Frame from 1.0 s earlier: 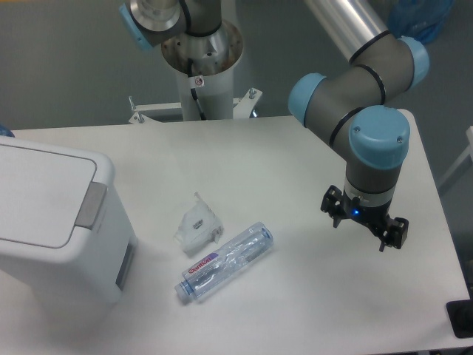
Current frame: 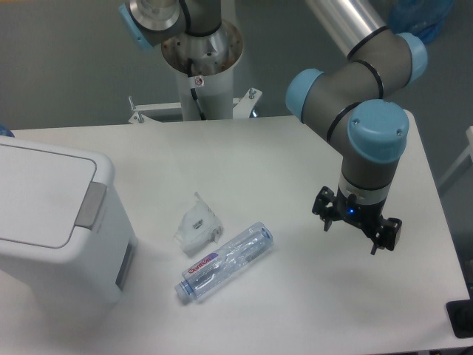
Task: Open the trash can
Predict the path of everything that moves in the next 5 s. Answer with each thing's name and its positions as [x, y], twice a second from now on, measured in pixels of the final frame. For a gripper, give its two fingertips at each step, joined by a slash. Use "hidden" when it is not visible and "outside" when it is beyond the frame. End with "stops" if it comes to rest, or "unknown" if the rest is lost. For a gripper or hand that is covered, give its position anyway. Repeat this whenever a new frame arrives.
gripper: [376, 251]/[333, 229] [363, 251]/[314, 237] [353, 253]/[303, 240] [324, 252]/[272, 240] [251, 250]/[196, 232] [170, 239]/[115, 216] [155, 234]/[103, 210] [151, 233]/[100, 210] [141, 232]/[89, 209] stops

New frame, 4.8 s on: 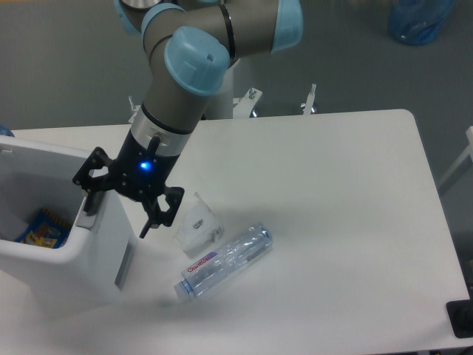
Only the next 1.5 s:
gripper: [141, 235]/[90, 211] [140, 235]/[87, 210] [227, 250]/[176, 233] [331, 267]/[280, 253]

